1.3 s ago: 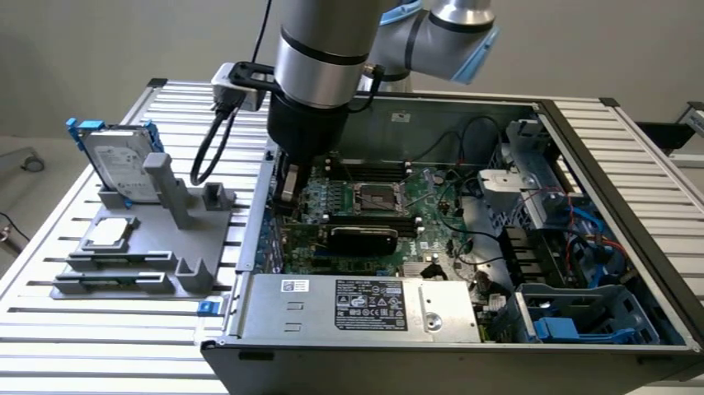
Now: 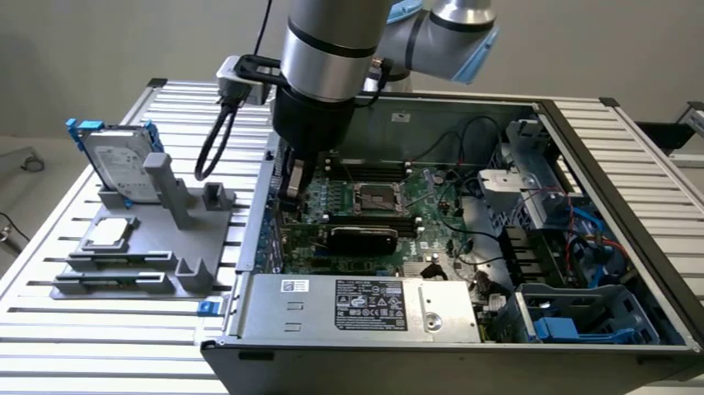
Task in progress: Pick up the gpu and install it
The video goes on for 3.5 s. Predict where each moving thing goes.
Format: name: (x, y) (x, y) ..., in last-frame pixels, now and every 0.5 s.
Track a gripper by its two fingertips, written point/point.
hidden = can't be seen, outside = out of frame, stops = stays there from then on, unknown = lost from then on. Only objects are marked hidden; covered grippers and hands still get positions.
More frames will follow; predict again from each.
gripper: (289, 208)/(289, 208) (292, 207)/(292, 207) (298, 207)/(298, 207) (305, 207)/(305, 207) (313, 207)/(313, 207) (322, 206)/(322, 206) stops

